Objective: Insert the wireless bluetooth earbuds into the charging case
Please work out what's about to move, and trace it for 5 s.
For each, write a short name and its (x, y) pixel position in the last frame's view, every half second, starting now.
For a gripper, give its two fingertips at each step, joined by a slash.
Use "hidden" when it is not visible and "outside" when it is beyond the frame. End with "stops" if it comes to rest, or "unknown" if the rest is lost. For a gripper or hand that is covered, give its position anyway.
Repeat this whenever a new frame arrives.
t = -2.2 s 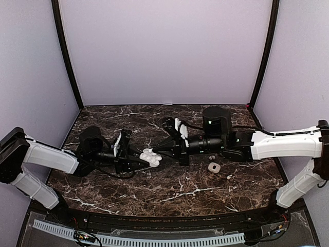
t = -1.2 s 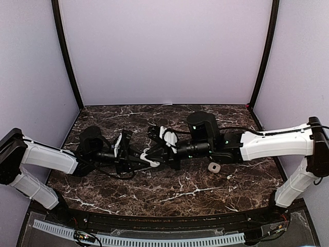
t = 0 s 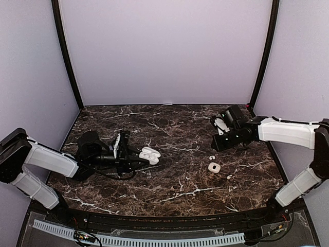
white oval charging case: (150, 155) (148, 155) (148, 154) (148, 155) (148, 156) (148, 156) (148, 156) (148, 156) (148, 156) (148, 156) (140, 153)
robot's left gripper: (148, 156)/(148, 162) (147, 156)/(147, 161) (147, 156)/(147, 161) (147, 156)/(147, 161) (146, 158)/(146, 163) (146, 158)/(146, 163) (146, 158)/(146, 163) (146, 158)/(146, 163) (146, 158)/(146, 163) (146, 158)/(146, 163) (139, 154)/(140, 159)
robot's right gripper: (211, 146)/(214, 145) (211, 148)/(214, 147) (212, 152)/(214, 152) (214, 155)/(216, 155) (212, 158)/(214, 158) (209, 159)/(212, 158) (209, 157)/(209, 157) (204, 157)/(204, 157) (205, 159)/(206, 158) (198, 158)/(201, 155) (205, 162)/(207, 158)

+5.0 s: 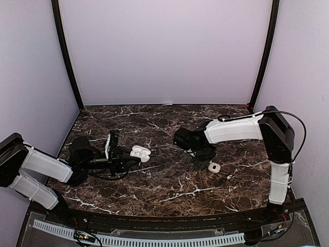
white oval charging case: (140, 153) (139, 151) (139, 151) (139, 151) (140, 147) (142, 138) (145, 141) (147, 137) (149, 132) (150, 133) (151, 135)
white earbud: (210, 162) hidden hidden hidden (183, 123) (179, 129) (177, 135) (168, 140) (158, 145) (154, 146) (152, 145)
robot's left gripper: (139, 154)/(140, 159) (137, 152)/(138, 157) (137, 152)/(138, 157) (137, 153)/(138, 158) (138, 147)/(139, 153) (141, 139)/(142, 146) (145, 137)/(146, 145) (145, 124)/(147, 130) (148, 129)/(150, 134) (150, 132)/(151, 138) (150, 134)/(151, 141)
robot's right gripper: (205, 162)/(207, 158) (206, 163)/(208, 158) (208, 161)/(209, 160) (202, 154)/(203, 153) (183, 123)/(183, 123) (183, 128)/(183, 128) (181, 132)/(181, 133) (169, 142)/(169, 142) (160, 148)/(160, 148) (155, 143)/(155, 143) (155, 144)/(155, 144)

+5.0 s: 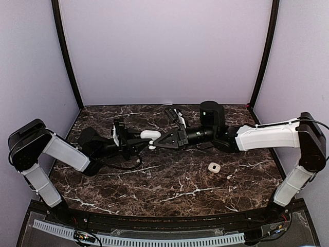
white oval charging case: (151, 135) (152, 136) (152, 135) (153, 134) (154, 137) (158, 141) (160, 144) (161, 146) (162, 146) (162, 145) (162, 143)
white earbud: (152, 145) (156, 138) (160, 132) (165, 130) (167, 135) (166, 142) (166, 146) (166, 148) (166, 148) stops
robot's left gripper: (150, 134)/(151, 141) (151, 136)/(152, 143) (152, 136)/(152, 143) (150, 133)/(152, 139) (152, 139)/(154, 145) (157, 142)/(159, 148) (159, 145)/(160, 151) (160, 146)/(161, 152) (160, 146)/(162, 153) (161, 146)/(162, 153) (160, 142)/(162, 149)
robot's right gripper: (155, 144)/(155, 144) (158, 135)/(158, 135) (162, 132)/(162, 132) (169, 130)/(169, 131) (174, 134)/(174, 135) (170, 145)/(170, 146) (170, 143)/(170, 144) (170, 147)/(170, 148) (169, 147)/(169, 147) (168, 145)/(170, 150) (177, 134)/(179, 138)

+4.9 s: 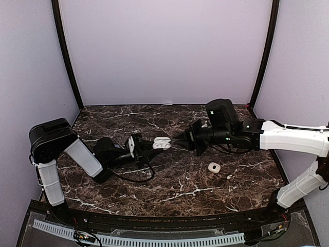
white oval charging case: (162, 143) (162, 143) (162, 137) (143, 133) (130, 140) (134, 143) stops
beige square charging case: (214, 167) (214, 167) (214, 167) (214, 167) (214, 167) (214, 167) (214, 167) (210, 172) (209, 172) hidden hidden
robot's left gripper: (160, 143)/(162, 150) (161, 142)/(162, 149) (159, 134)/(161, 141) (126, 134)/(131, 134) (127, 142)/(132, 141) (126, 145)/(137, 143) (115, 134)/(132, 132) (137, 140)/(151, 142) (149, 141)/(160, 144) (146, 137)/(160, 140) (143, 136)/(157, 139)
robot's right gripper: (174, 138)/(175, 142) (188, 120)/(191, 121) (178, 132)/(179, 131) (180, 129)/(180, 129) (184, 129)/(184, 129) (204, 148)/(213, 145) (208, 160)/(222, 157) (204, 168)/(214, 166) (206, 171)/(218, 167) (204, 175)/(214, 170) (205, 175)/(214, 170)

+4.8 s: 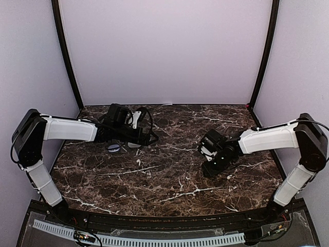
beige square charging case: hidden hidden (186, 147) (180, 150) (176, 149) (175, 147) (174, 151) (174, 152) stops
robot's left gripper: (143, 137)/(158, 139) (144, 138)/(157, 140) (159, 150)/(167, 150) (168, 150)/(172, 149) (169, 148)/(173, 147) (171, 151)/(173, 151) (170, 152)/(172, 153) (168, 152)/(168, 155) (169, 152)/(168, 155) (169, 151)/(168, 158) (171, 153)/(171, 158)
robot's right gripper: (205, 175)/(213, 170) (205, 174)/(212, 170) (187, 155)/(194, 149) (176, 156)/(182, 148) (173, 155)/(179, 146) (172, 154)/(178, 146) (176, 154)/(184, 140) (180, 155)/(181, 148) (177, 157)/(177, 152) stops

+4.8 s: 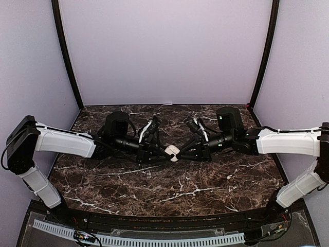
beige square charging case: (173, 153) (172, 154) (172, 155) (171, 155) (171, 155) (171, 157) (161, 151) (139, 137) (119, 132) (113, 133) (112, 134)
robot's left gripper: (170, 153)/(169, 159) (172, 154)/(172, 157) (170, 156)/(170, 160) (170, 156)/(169, 160) (170, 157)/(169, 161) (169, 160)/(167, 164) (163, 157)/(162, 160) (138, 138)/(139, 141) (117, 136)/(119, 137) (112, 137)/(114, 138) (111, 138)/(114, 139)
robot's right gripper: (177, 156)/(177, 154) (177, 155)/(177, 149) (182, 146)/(184, 142) (180, 155)/(180, 148) (175, 154)/(176, 149) (179, 147)/(181, 143) (188, 146)/(193, 142) (183, 158)/(189, 156) (147, 161)/(152, 157) (135, 162)/(140, 157) (134, 164)/(139, 158)

